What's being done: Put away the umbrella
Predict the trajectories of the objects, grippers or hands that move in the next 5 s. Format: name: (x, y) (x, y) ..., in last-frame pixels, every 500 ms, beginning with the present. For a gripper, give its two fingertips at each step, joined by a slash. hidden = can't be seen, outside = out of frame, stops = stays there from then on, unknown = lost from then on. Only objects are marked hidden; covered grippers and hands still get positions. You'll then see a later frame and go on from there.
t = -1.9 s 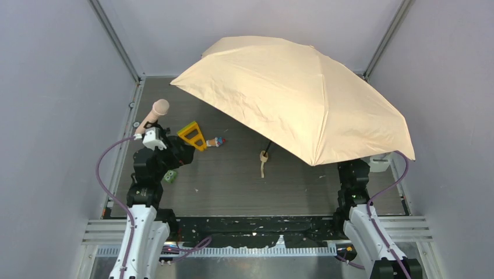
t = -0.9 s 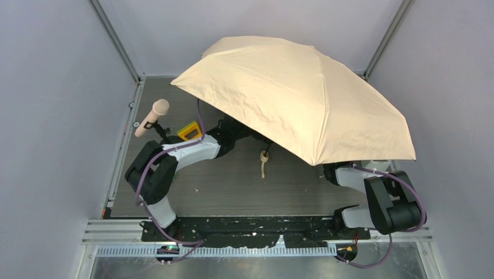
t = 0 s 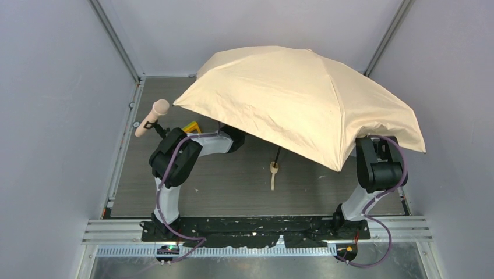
beige folding umbrella: (299, 106) (301, 104) (301, 103) (301, 102) (301, 100) (300, 100) (299, 105) (294, 106) (293, 108) (291, 107) (289, 111)
robot's left gripper: (291, 133)/(292, 133) (293, 133)/(293, 133) (293, 133)/(293, 133) (292, 131)/(292, 132) (292, 131)/(292, 132) (291, 131)/(291, 131) (290, 137)/(291, 138) (289, 138)/(289, 138) (288, 139)/(289, 139) (288, 137)/(288, 138) (282, 143)/(283, 143)
robot's right gripper: (301, 82)/(305, 83) (300, 71)/(303, 73) (301, 66)/(302, 67) (299, 64)/(300, 64) (296, 62)/(297, 63) (291, 63)/(292, 63) (289, 65)/(290, 66) (287, 76)/(290, 78) (280, 84)/(283, 84) (276, 78)/(277, 77) (277, 92)/(278, 92)

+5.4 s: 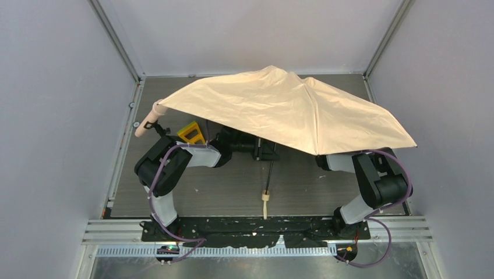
beige folding umbrella: (286, 116) (284, 116) (283, 129) (281, 133) (284, 136) (289, 144) (292, 152) (289, 153) (286, 152) (289, 146) (296, 137)
robot's left gripper: (279, 155)/(279, 155) (275, 161)/(276, 161) (277, 125)/(277, 126) (266, 121)/(271, 132) (272, 143)/(277, 156) (280, 158)/(280, 158) (277, 165)/(277, 166) (274, 167)/(275, 168) (272, 170)/(272, 171) (270, 173)/(270, 174) (268, 168)/(269, 168)
robot's right gripper: (280, 105)/(282, 104) (276, 115)/(278, 115) (270, 96)/(273, 94) (270, 103)/(273, 101) (272, 106)/(275, 105) (274, 108)/(277, 107) (278, 124)/(281, 122) (275, 127)/(277, 126) (273, 130)/(276, 130) (273, 135)/(275, 135) (275, 138)/(278, 138)

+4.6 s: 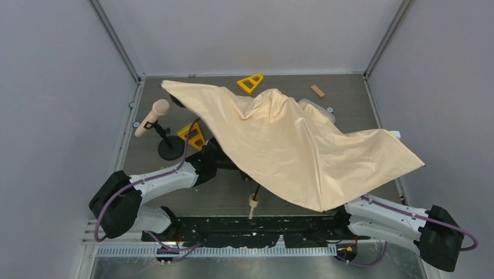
beige folding umbrella: (290, 144) (299, 134) (290, 106) (279, 105) (267, 112) (262, 119) (258, 123) (253, 126) (253, 118) (254, 105) (249, 105)
robot's left gripper: (269, 172)/(270, 173) (269, 167)/(269, 168) (265, 131)/(265, 132) (255, 125)/(256, 125) (248, 143)/(249, 143) (244, 155)/(245, 155) (250, 160)/(251, 160) (250, 163)/(251, 164) (247, 168)/(249, 168) (234, 152)/(250, 168) (204, 125)/(219, 152)
robot's right gripper: (273, 136)/(276, 136) (275, 137)/(278, 137) (260, 167)/(275, 163) (262, 171)/(276, 164) (297, 122)/(317, 120) (275, 123)/(293, 123) (257, 118)/(273, 118) (246, 117)/(264, 117) (254, 116)/(258, 116) (260, 96)/(262, 96) (254, 110)/(256, 107)

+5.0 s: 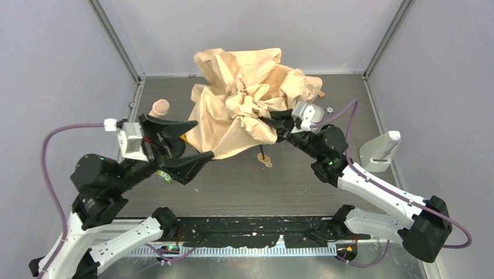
beige folding umbrella: (249, 105) (250, 122) (258, 125) (262, 125) (261, 127) (252, 134) (250, 134) (248, 135) (245, 136) (244, 135) (238, 134)
robot's left gripper: (201, 122)/(216, 151) (233, 130)/(248, 152) (242, 124)/(255, 150) (255, 118)/(269, 143) (264, 127)/(268, 136) (259, 129)/(261, 132) stops
robot's right gripper: (252, 113)/(254, 111) (257, 135)/(259, 133) (262, 137)/(264, 134) (260, 140)/(262, 137) (257, 144)/(258, 141) (261, 165)/(272, 140) (287, 148)/(304, 124) (280, 133)/(289, 111) (260, 151)/(263, 127) (244, 147)/(249, 122) (237, 141)/(240, 126)

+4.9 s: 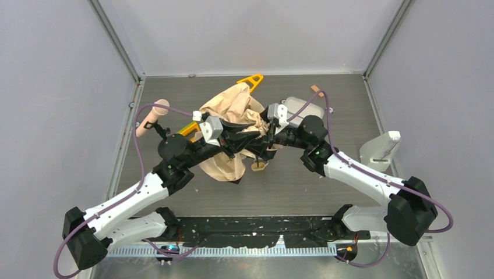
beige folding umbrella: (238, 133) (242, 137) (245, 141) (245, 144) (247, 145) stops
robot's left gripper: (258, 129)/(260, 133) (237, 133)/(250, 159) (209, 131)/(224, 157) (230, 121)/(243, 145) (249, 121)/(257, 146) (255, 128)/(259, 154) (261, 129)/(264, 155) (265, 120)/(272, 143) (266, 130)/(267, 134) (259, 126)/(262, 131) (257, 122)/(260, 127)
robot's right gripper: (236, 143)/(240, 124) (250, 137)/(254, 126) (252, 141)/(256, 130) (251, 150)/(253, 138) (250, 151)/(251, 139) (249, 154)/(250, 142) (248, 150)/(249, 138) (247, 151)/(248, 139) (249, 157)/(254, 134) (256, 165)/(262, 142) (251, 163)/(261, 142)

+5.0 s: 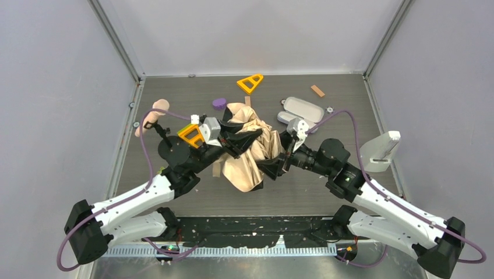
beige folding umbrella: (249, 146) (246, 146) (241, 142) (236, 143) (234, 145) (240, 150) (246, 154) (249, 157) (251, 160) (253, 165) (253, 168)
robot's left gripper: (256, 123)/(260, 128) (255, 123)/(259, 128) (250, 118)/(254, 121) (244, 121)/(248, 124) (241, 125)/(248, 130) (228, 128)/(241, 148) (218, 128)/(228, 153) (244, 129)/(248, 152) (265, 129)/(265, 152) (270, 138)/(270, 142) (257, 141)/(258, 146)
robot's right gripper: (253, 163)/(262, 142) (250, 163)/(260, 141) (240, 158)/(252, 134) (224, 152)/(233, 129) (229, 151)/(232, 141) (246, 153)/(247, 142) (248, 160)/(247, 150) (249, 165)/(247, 155) (248, 167)/(245, 157) (252, 170)/(250, 160) (255, 175)/(253, 151)

